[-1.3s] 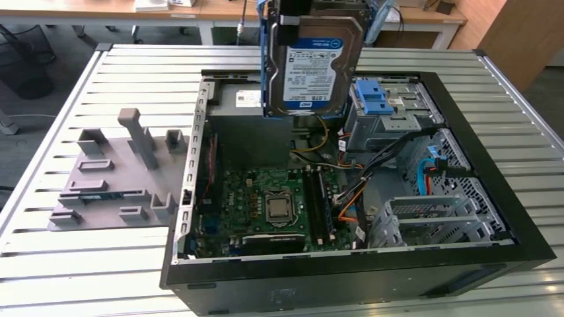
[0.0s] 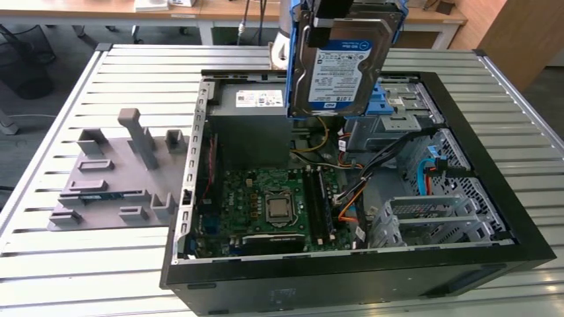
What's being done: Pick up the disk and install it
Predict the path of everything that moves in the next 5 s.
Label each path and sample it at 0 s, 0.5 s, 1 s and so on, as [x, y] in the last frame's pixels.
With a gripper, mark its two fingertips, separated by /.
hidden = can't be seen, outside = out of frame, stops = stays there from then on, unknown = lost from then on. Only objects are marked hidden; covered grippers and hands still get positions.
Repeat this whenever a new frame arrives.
hard drive in blue caddy: [341, 61] [341, 61] [341, 61] [341, 63] [343, 67] [344, 71] [345, 76] [346, 80] [349, 86] [352, 92] [352, 92]
gripper: [311, 32]/[315, 46] [311, 32]/[315, 46] [311, 32]/[315, 46] [311, 33]/[315, 47] [312, 39]/[315, 53] [312, 43]/[316, 58] [312, 41]/[316, 58] [314, 49]/[318, 67] [316, 58]/[320, 76] [317, 62]/[321, 81] [317, 62]/[321, 81]

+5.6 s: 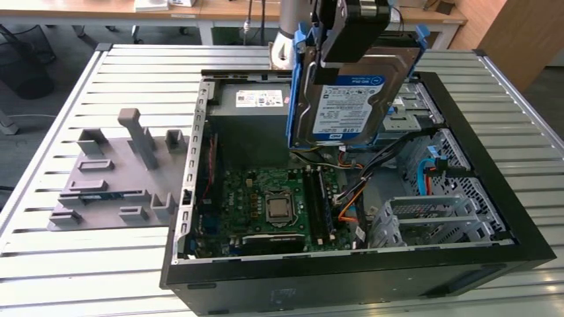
hard drive in blue caddy: [352, 92] [360, 93] [365, 96] [368, 101] [373, 110] [378, 119] [384, 128] [391, 134] [398, 141] [405, 147] [415, 152]
gripper: [317, 62]/[321, 81] [326, 62]/[331, 81] [330, 63]/[334, 82] [331, 69]/[336, 89] [335, 82]/[340, 103] [337, 91]/[343, 113] [345, 96]/[352, 118] [357, 101]/[364, 123] [366, 108]/[373, 130] [369, 121]/[377, 144] [380, 126]/[388, 149]

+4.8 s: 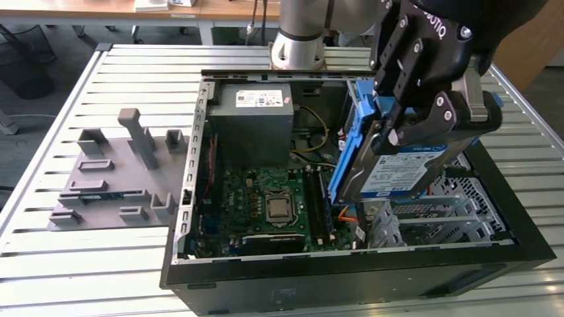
hard drive in blue caddy: [410, 151] [423, 155] [434, 158] [434, 158] [434, 158] [436, 158] [442, 158] [448, 159] [452, 160] [456, 161] [461, 162]
gripper: [374, 124]/[382, 148] [390, 127]/[399, 150] [403, 129]/[413, 152] [404, 129]/[413, 152] [404, 129]/[413, 152] [405, 129]/[414, 152] [412, 129]/[422, 152] [417, 129]/[428, 151] [418, 129]/[428, 152] [420, 130]/[431, 153] [434, 132]/[445, 154]

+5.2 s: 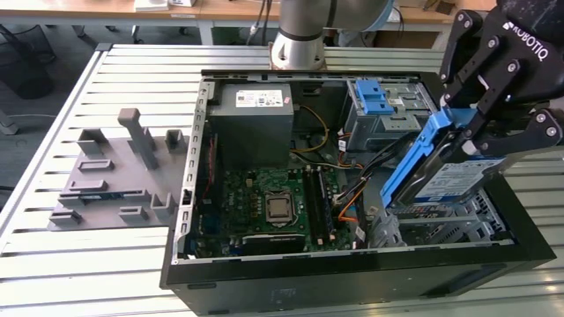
hard drive in blue caddy: [463, 163] [471, 166] [474, 168] [474, 170] [474, 171] [473, 172] [472, 173] stops
gripper: [439, 132]/[450, 155] [448, 135]/[460, 158] [451, 136]/[463, 159] [453, 138]/[465, 160] [453, 139]/[464, 161] [453, 140]/[463, 162] [452, 142]/[462, 164] stops

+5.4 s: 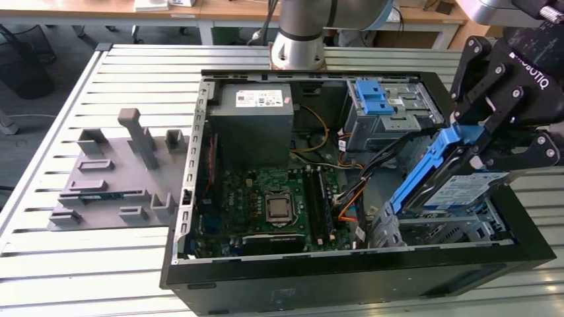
hard drive in blue caddy: [469, 177] [468, 178] [467, 179] [465, 180] [464, 182] [463, 183] [462, 184] [461, 185] stops
gripper: [449, 146]/[459, 168] [448, 147]/[458, 169] [447, 148]/[457, 170] [446, 149]/[456, 171] [446, 150]/[455, 172] [445, 152]/[454, 173] [444, 153]/[453, 174] [443, 154]/[452, 176] stops

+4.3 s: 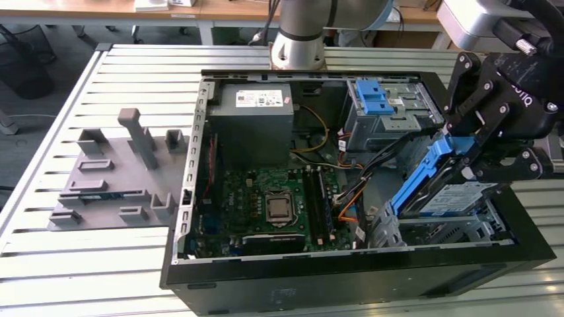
hard drive in blue caddy: [460, 186] [459, 187] [458, 189] [456, 191] [454, 193] [452, 195] [450, 197] [447, 200] [444, 203] [441, 207] [439, 210]
gripper: [442, 155]/[452, 176] [442, 156]/[451, 177] [440, 158]/[449, 179] [438, 160]/[448, 181] [437, 162]/[446, 183] [436, 164]/[444, 185] [434, 166]/[443, 187] [432, 169]/[440, 190] [429, 174]/[437, 194] [426, 178]/[434, 198] [424, 181]/[431, 201]

